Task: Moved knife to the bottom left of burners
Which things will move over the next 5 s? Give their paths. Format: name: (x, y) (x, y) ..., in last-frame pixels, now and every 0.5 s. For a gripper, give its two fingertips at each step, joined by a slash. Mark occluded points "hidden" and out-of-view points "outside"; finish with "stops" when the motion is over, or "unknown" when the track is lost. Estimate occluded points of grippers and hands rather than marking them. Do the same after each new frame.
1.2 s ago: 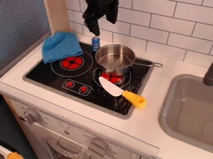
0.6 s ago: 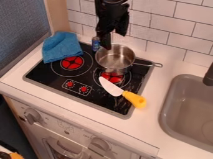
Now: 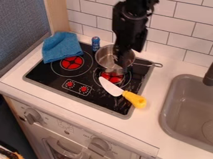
toy knife with yellow handle: (123, 93) (122, 93) (120, 94) (118, 95) (115, 96) (95, 84) (75, 73) (55, 61) (48, 64) (44, 71) (42, 74)
black robot gripper: (124, 70)/(139, 52) (128, 98)/(143, 83) (129, 102)/(141, 89) (130, 106)/(139, 94) (131, 111)/(137, 100) (109, 99)/(115, 88) (88, 86)/(93, 76) (66, 74)/(72, 63) (60, 77)/(65, 66) (58, 83)/(62, 72) (57, 87)/(61, 75)

